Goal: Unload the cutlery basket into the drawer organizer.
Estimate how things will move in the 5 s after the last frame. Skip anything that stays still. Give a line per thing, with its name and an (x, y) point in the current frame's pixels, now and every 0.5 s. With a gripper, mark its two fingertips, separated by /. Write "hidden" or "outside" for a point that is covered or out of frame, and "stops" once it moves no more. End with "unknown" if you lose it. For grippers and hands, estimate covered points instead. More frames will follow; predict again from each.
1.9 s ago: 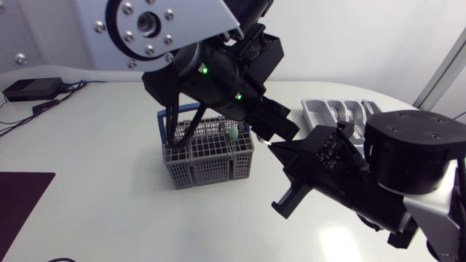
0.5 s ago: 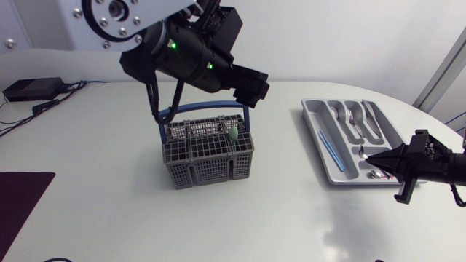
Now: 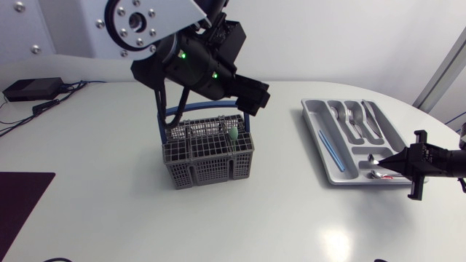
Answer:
robot's left gripper: (230, 100)/(260, 113) (230, 106)/(260, 119) (230, 108)/(260, 121) (230, 109)/(260, 122) (230, 109)/(259, 123) (215, 111)/(243, 124) (193, 114)/(222, 127) (173, 119)/(201, 132) (166, 125)/(192, 138) (169, 128)/(195, 141) (168, 131)/(194, 145)
robot's right gripper: (376, 166)/(376, 166) (377, 167)/(377, 167) (376, 166)/(376, 166) (382, 166)/(382, 151) (372, 142)/(376, 121) (298, 147)/(306, 129) (260, 148)/(272, 136) (238, 143)/(253, 134) (233, 131)/(247, 126) (234, 135)/(245, 131) (230, 135)/(239, 132)

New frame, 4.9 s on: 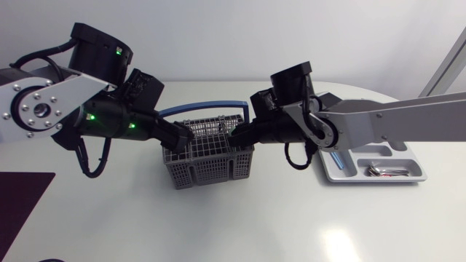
mint green plastic spoon: (232, 146) hidden hidden hidden (281, 113) (365, 137) hidden hidden hidden (390, 170) hidden
robot's left gripper: (168, 130)/(194, 143) (175, 136)/(200, 154) (175, 137)/(200, 157) (177, 142)/(201, 163) (181, 144)/(205, 167) (187, 147)/(210, 171) (187, 148)/(211, 172) (187, 149)/(211, 173) (187, 150)/(210, 174) (185, 150)/(208, 175) (159, 164)/(181, 187)
robot's right gripper: (232, 135)/(241, 132) (229, 133)/(235, 131) (231, 127)/(231, 127) (232, 108)/(232, 107) (273, 89)/(274, 89) (367, 123)/(367, 123) (384, 143)/(384, 142) (382, 155)/(383, 155) (377, 154)/(389, 149) (362, 143)/(378, 136) (290, 144)/(304, 136)

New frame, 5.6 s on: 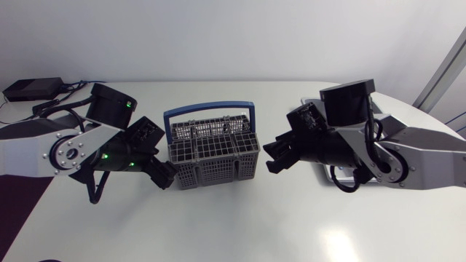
gray cutlery basket with blue handle: (213, 148) (213, 144) (212, 141) stops
robot's left gripper: (157, 156)/(179, 176) (155, 148)/(177, 166) (155, 145)/(176, 163) (157, 142)/(178, 159) (152, 131)/(175, 150) (129, 120)/(157, 139) (97, 120)/(131, 138) (76, 135)/(114, 149) (67, 144)/(107, 157) (64, 157)/(104, 164) (63, 164)/(103, 166)
robot's right gripper: (263, 149)/(277, 140) (262, 149)/(276, 141) (245, 142)/(259, 134) (247, 143)/(260, 136) (252, 119)/(267, 111) (291, 112)/(311, 103) (329, 117)/(365, 104) (351, 136)/(392, 124) (361, 146)/(404, 135) (366, 155)/(409, 150) (366, 161)/(408, 160)

